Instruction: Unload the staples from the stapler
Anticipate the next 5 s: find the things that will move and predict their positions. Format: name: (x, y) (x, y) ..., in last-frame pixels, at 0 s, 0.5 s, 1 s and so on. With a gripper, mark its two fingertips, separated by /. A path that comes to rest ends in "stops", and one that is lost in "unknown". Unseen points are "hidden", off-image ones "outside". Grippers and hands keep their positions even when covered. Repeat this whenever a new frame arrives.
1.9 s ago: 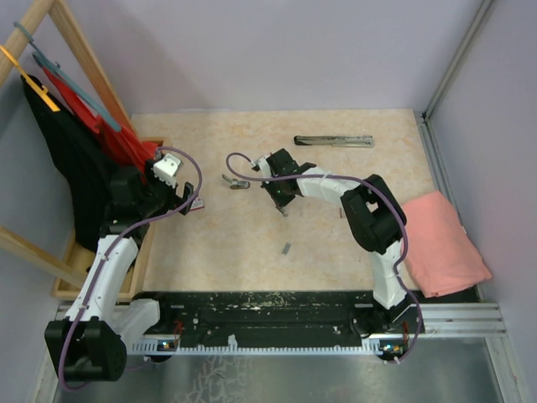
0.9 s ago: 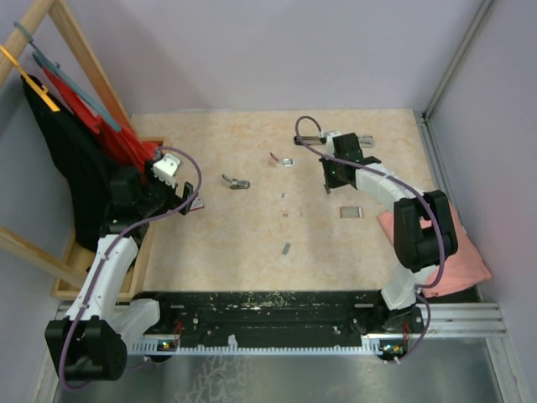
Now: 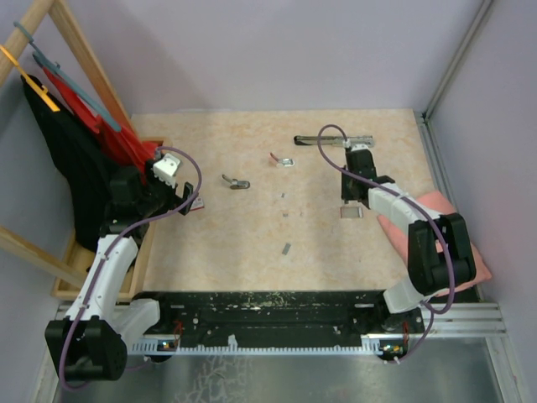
long silver staple strip: (347, 201) (347, 209) (347, 211) (347, 211) (347, 212) (346, 212) (346, 212) hidden (346, 212) stops
robot's right gripper: (348, 193)/(348, 193) (348, 202)/(349, 202) (348, 204)/(349, 204) (348, 204)/(349, 204) (348, 206)/(349, 206) (346, 206)/(349, 206) (344, 201)/(351, 201) (302, 213)/(323, 199) (287, 204)/(302, 191) (276, 198)/(285, 183) (282, 202)/(286, 189)

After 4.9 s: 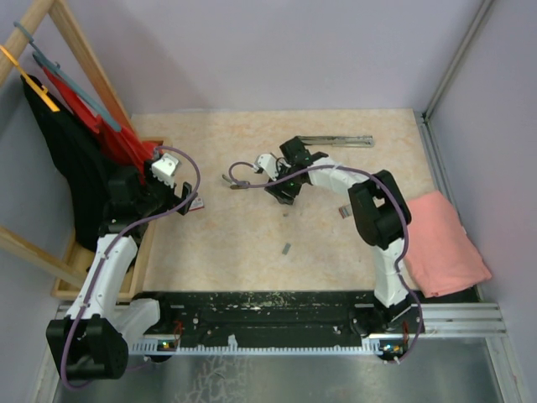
small staple piece: hidden hidden (283, 196) (282, 193) (282, 191) (311, 186) (341, 200) (350, 208) stops
robot's right gripper: (281, 202)/(286, 188) (282, 200)/(285, 190) (282, 196)/(283, 192) (281, 194)/(282, 191) (282, 192)/(283, 189) (308, 180)/(310, 178) (342, 196)/(344, 194) (348, 205)/(351, 203) stops

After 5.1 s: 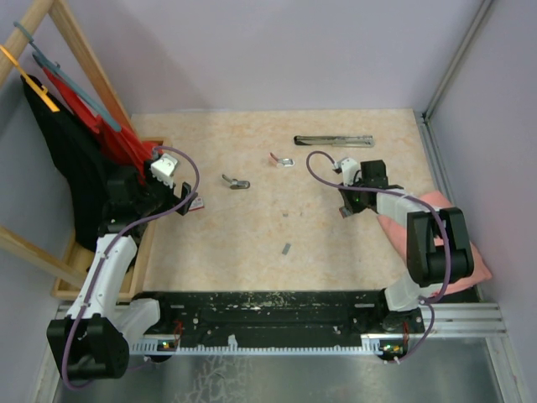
robot's right gripper: (347, 206)/(350, 204) (346, 207)/(351, 203) (325, 193)/(335, 182) (292, 213)/(301, 196) (291, 219)/(301, 202) (288, 215)/(298, 198) (287, 209)/(298, 193) (290, 208)/(294, 189) (288, 211)/(284, 197) (287, 217)/(282, 205) (286, 219)/(282, 208)

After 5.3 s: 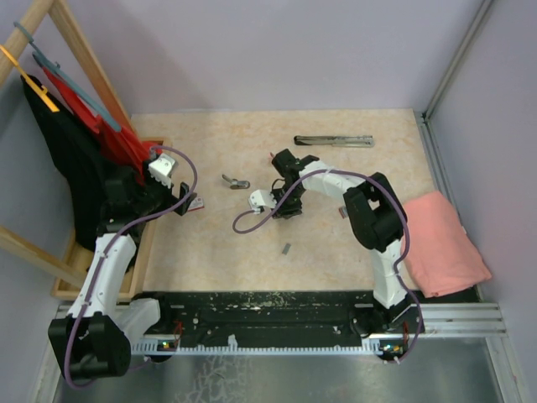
robot's right gripper: (286, 219)/(282, 210) (283, 217)/(281, 211) (283, 215)/(281, 212) (281, 207)/(280, 203) (287, 209)/(286, 200) (286, 215)/(284, 203) (283, 215)/(282, 206) (283, 214)/(282, 211) (283, 210)/(282, 207) (294, 199)/(295, 196) (329, 199)/(331, 195)

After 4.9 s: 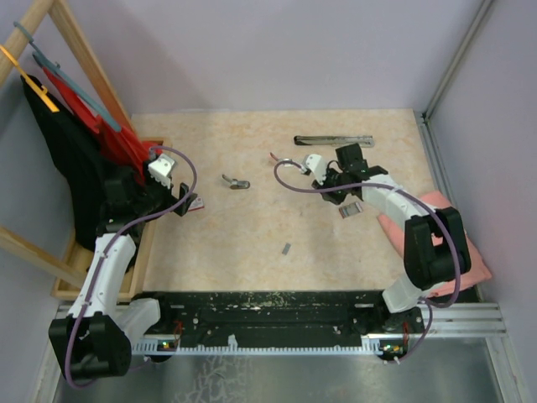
robot's right gripper: (325, 198)/(327, 195) (345, 205)/(348, 202) (352, 203)/(355, 201) (350, 205)/(353, 203) (348, 208)/(351, 205) (347, 209)/(351, 206) (334, 205)/(344, 195) (311, 200)/(315, 190) (301, 209)/(305, 197) stops

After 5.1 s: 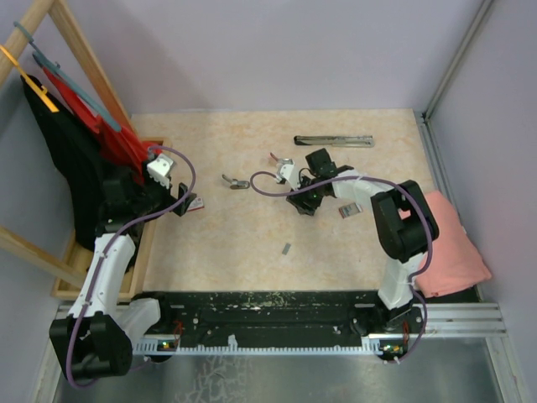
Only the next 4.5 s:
robot's right gripper: (300, 212)/(304, 199) (299, 213)/(304, 200) (299, 214)/(304, 201) (300, 214)/(303, 202) (303, 217)/(303, 205) (301, 224)/(300, 213) (300, 221)/(299, 212) stops

